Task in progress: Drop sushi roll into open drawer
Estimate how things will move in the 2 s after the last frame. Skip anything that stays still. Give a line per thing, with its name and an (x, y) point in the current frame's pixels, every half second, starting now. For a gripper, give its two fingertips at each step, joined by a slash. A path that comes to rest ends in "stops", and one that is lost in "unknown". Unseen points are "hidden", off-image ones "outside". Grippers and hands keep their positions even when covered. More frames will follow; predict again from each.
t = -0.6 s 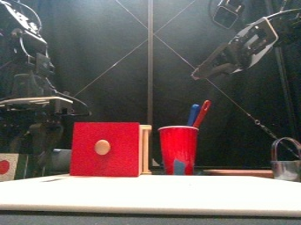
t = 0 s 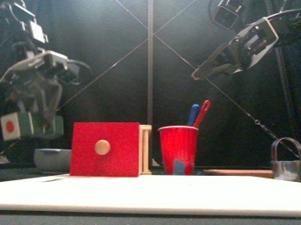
green toy sushi roll: (32, 126) (65, 92) (95, 100) (107, 111) (113, 121)
left gripper: (48, 132)/(26, 129) (74, 93)/(62, 93) (101, 100)/(92, 100) (113, 113)/(106, 112) (118, 123)/(111, 121)

